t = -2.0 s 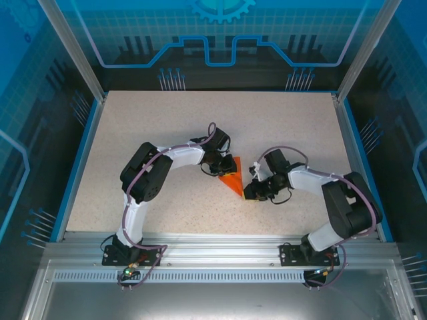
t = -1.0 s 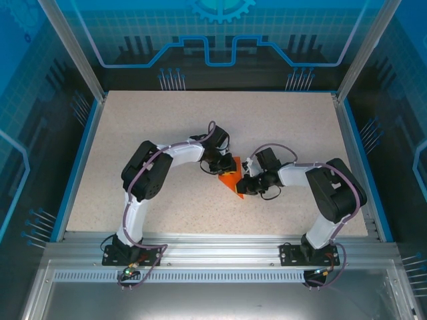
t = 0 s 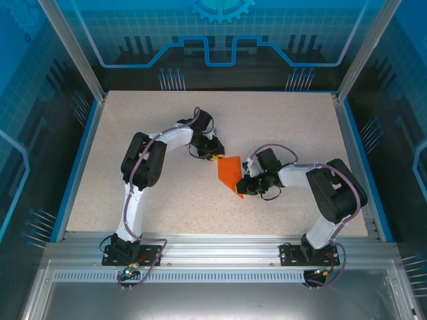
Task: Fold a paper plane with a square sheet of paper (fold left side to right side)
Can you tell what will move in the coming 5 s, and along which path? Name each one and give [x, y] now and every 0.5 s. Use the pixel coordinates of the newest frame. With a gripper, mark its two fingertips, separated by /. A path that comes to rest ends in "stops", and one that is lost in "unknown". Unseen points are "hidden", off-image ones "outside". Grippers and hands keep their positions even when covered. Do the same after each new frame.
robot's left gripper: [219, 158]/[222, 156] [211, 150]/[215, 148] [232, 170]/[236, 169] [231, 170]/[235, 169] [232, 170]/[235, 169] [232, 170]/[235, 169] [232, 170]/[235, 169] [231, 170]/[235, 169] [232, 171]/[236, 170] [227, 157]/[237, 154] [221, 172]/[231, 169]
robot's right gripper: [237, 192]/[238, 192] [237, 192]/[238, 193] [237, 193]/[238, 193] [241, 195]/[242, 195] [236, 179]/[237, 180] [232, 179]/[232, 180] [235, 184]/[236, 184] [241, 194]/[242, 195] [250, 202]/[251, 202] [254, 192]/[266, 193] [249, 182]/[264, 183]

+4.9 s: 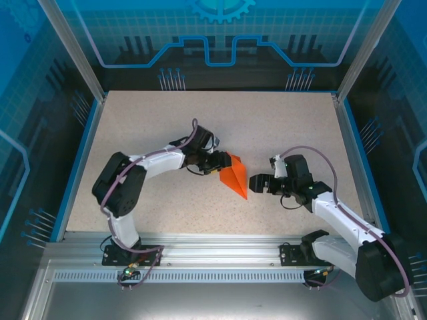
orange folded paper: [234, 174] [234, 174] [234, 175] [234, 172] [239, 152] [243, 137] [244, 139] [244, 144] [240, 156] [236, 166] [236, 168]
robot's left gripper: [220, 169]/[230, 166] [230, 170]/[235, 168] [233, 167]/[237, 165] [236, 165]/[236, 165] [240, 131]/[241, 131] [242, 128]/[242, 128] [241, 129]/[244, 128] [212, 137]/[225, 136] [160, 149]/[180, 144] [149, 151]/[171, 144] [153, 153]/[176, 146]
robot's right gripper: [250, 182]/[265, 183] [247, 181]/[260, 182] [248, 178]/[260, 180] [250, 173]/[262, 176] [252, 159]/[257, 162] [251, 154]/[253, 156] [252, 154]/[252, 154] [254, 157]/[254, 157] [255, 166]/[255, 166] [243, 174]/[243, 174] [235, 191]/[239, 181]

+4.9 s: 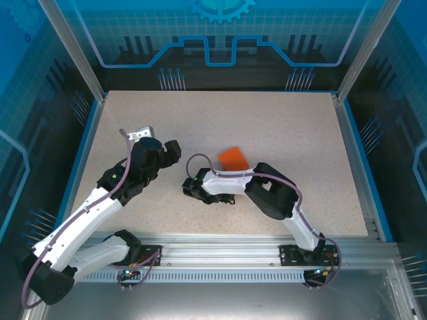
orange folded paper: [236, 167] [237, 171] [237, 172] [239, 172] [241, 174] [243, 176] [243, 177] [240, 180] [237, 183] stops
robot's left gripper: [151, 152]/[173, 145] [177, 157]/[197, 152] [214, 169]/[227, 163] [228, 164]/[234, 161] [234, 166]/[235, 166] [237, 165]/[237, 165] [236, 166]/[239, 165] [215, 156]/[227, 156] [224, 193]/[239, 200] [232, 191]/[246, 200] [229, 194]/[239, 200]
robot's right gripper: [236, 187]/[239, 180] [230, 193]/[246, 178] [253, 177]/[268, 178] [255, 177]/[263, 181] [252, 164]/[259, 167] [250, 166]/[255, 170] [251, 168]/[251, 169] [250, 168]/[250, 168] [245, 173]/[245, 173] stops

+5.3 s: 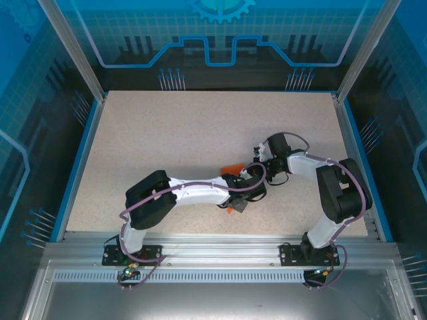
orange folded paper: [235, 184] [235, 184] [234, 184] [230, 181] [227, 179] stops
robot's left gripper: [229, 195]/[238, 201] [230, 197]/[236, 201] [232, 198]/[235, 200] [229, 196]/[231, 197] [224, 194]/[226, 194] [224, 193]/[225, 193] [224, 193]/[226, 193] [221, 192]/[226, 192] [211, 178]/[219, 176] [215, 175]/[220, 172] [220, 172]/[223, 171]
robot's right gripper: [243, 176]/[243, 176] [242, 174]/[242, 174] [242, 173]/[245, 175] [254, 168]/[261, 172] [241, 177]/[248, 181] [228, 178]/[234, 180] [225, 176]/[231, 179] stops

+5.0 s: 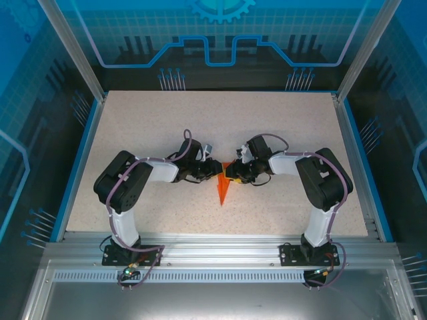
robot's left gripper: [220, 172]/[223, 171] [221, 173]/[221, 172] [219, 175]/[219, 174] [219, 174]/[219, 174] [219, 175]/[219, 174] [219, 175]/[219, 174] [220, 174]/[220, 174] [220, 174]/[220, 174] [211, 169]/[216, 168] [224, 189]/[228, 188] [226, 192]/[229, 192]
robot's right gripper: [225, 177]/[230, 179] [225, 177]/[230, 179] [225, 177]/[230, 179] [224, 177]/[230, 179] [225, 170]/[229, 172] [222, 170]/[226, 172] [225, 173]/[229, 174] stops

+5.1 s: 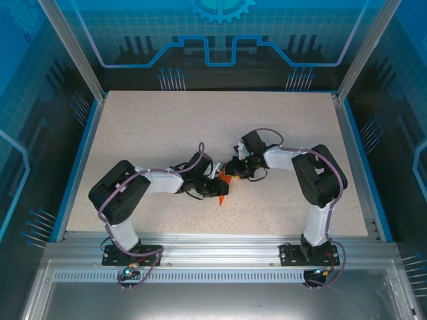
robot's left gripper: [225, 194]/[229, 193] [225, 196]/[228, 196] [223, 201]/[226, 201] [213, 209]/[217, 209] [214, 194]/[222, 192] [219, 193]/[224, 191] [222, 193]/[222, 193] [221, 193]/[222, 193] [221, 191]/[221, 191] [218, 191]/[221, 190] [221, 195]/[224, 194]

